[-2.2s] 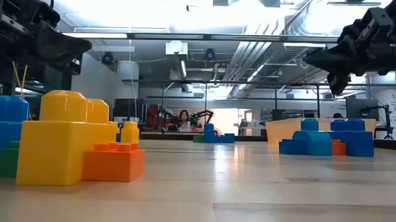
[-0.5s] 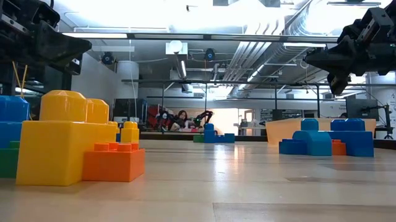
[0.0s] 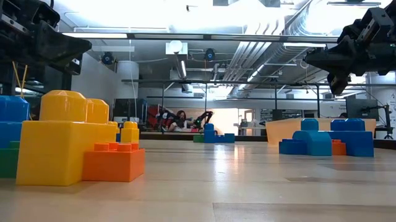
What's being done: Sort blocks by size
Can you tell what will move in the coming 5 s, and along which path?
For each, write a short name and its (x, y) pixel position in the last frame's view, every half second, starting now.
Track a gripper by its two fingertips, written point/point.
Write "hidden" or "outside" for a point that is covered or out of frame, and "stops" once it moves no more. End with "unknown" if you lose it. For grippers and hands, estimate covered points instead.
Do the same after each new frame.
robot's left gripper: (90, 47)/(90, 47) (90, 47)/(90, 47) (90, 47)/(90, 47) (90, 47)/(90, 47) (90, 47)/(90, 47) (90, 47)/(90, 47) (90, 47)/(90, 47) (90, 47)/(90, 47) (90, 47)/(90, 47) outside (143, 44)/(143, 43)

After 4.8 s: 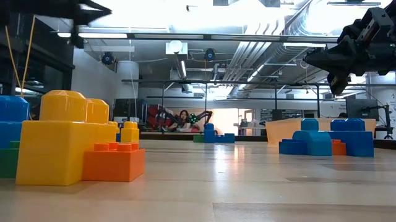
yellow single-stud block: (130, 135) (130, 135) (130, 135) (131, 135) (138, 131) (125, 88) (17, 1) hidden hidden hidden hidden
robot's left gripper: (119, 14)/(119, 14) (125, 97)/(132, 93) (124, 125)/(140, 119) (124, 129)/(139, 125) (131, 142)/(141, 140) (146, 86)/(150, 81) outside outside outside (155, 59)/(163, 46) (110, 108)/(125, 108)

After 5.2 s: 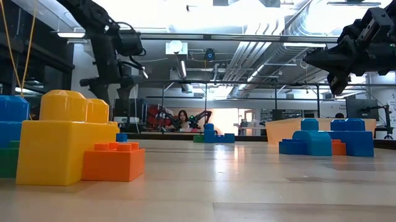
yellow single-stud block: (112, 134) (112, 134) (122, 114) (58, 59) hidden hidden hidden hidden hidden hidden hidden
robot's left gripper: (109, 110)/(124, 111) (107, 130)/(123, 131) (117, 122)/(122, 121) (66, 61)/(69, 57) outside outside (88, 87)/(102, 87) (87, 116)/(102, 118) (85, 124)/(101, 125) (92, 128)/(98, 129) (107, 87)/(111, 84)

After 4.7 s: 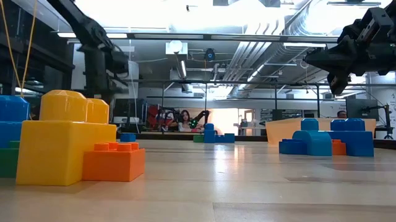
blue single-stud block: (210, 134) (210, 134) (210, 134) (210, 134) (210, 134) (210, 134) (209, 134) (204, 117) (179, 71) (51, 17) hidden
small teal-blue brick: (230, 138) (230, 138) (230, 138) (230, 138) (230, 138) (230, 138) (230, 138) (233, 138) (238, 138) stops
robot's left gripper: (97, 117)/(102, 117) (68, 64)/(73, 59) outside outside (129, 66)/(140, 43) (200, 103)/(212, 99) (204, 128)/(217, 125) (208, 127)/(212, 126) (186, 68)/(188, 67) (53, 14)/(52, 7) outside

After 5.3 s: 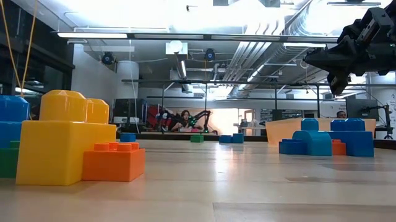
large blue block: (12, 131) (12, 131) (12, 131) (12, 131) (12, 131) (10, 99) (7, 60) (4, 21) hidden hidden hidden
large yellow two-stud block: (66, 140) (66, 140) (66, 140) (66, 140) (67, 140) (71, 140) (75, 140) (80, 141) stops
small orange brick: (114, 162) (114, 162) (114, 162) (114, 162) (114, 162) (119, 163) (124, 163) (129, 163) stops
small green brick: (7, 160) (7, 160) (7, 160) (7, 160) (7, 160) (13, 160) (20, 161) (27, 161) stops
robot's left gripper: outside (46, 73)/(54, 52) (29, 77)/(58, 71) outside/(31, 88) outside/(22, 116) outside/(8, 133) (6, 100)/(11, 100) outside outside outside (91, 53)/(117, 21)

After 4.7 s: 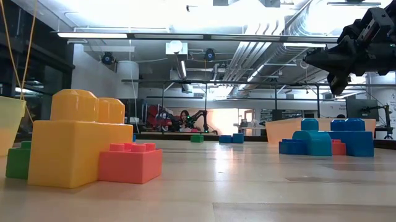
large yellow two-stud block: (80, 141) (80, 141) (80, 141) (65, 141) (49, 141) (53, 141) (57, 140) (46, 95) (26, 19) hidden hidden
small orange brick: (131, 163) (131, 163) (131, 163) (131, 163) (131, 163) (140, 164) (149, 164) (159, 165) (169, 165) stops
small green brick: (28, 161) (28, 161) (28, 161) hidden hidden hidden hidden hidden (46, 154) stops
robot's left gripper: outside (95, 81)/(124, 58) (102, 133)/(135, 127) (106, 130)/(127, 125) (94, 130)/(119, 125) (52, 134)/(92, 126) (50, 148)/(98, 135) (88, 124)/(99, 120) (54, 2)/outside outside outside

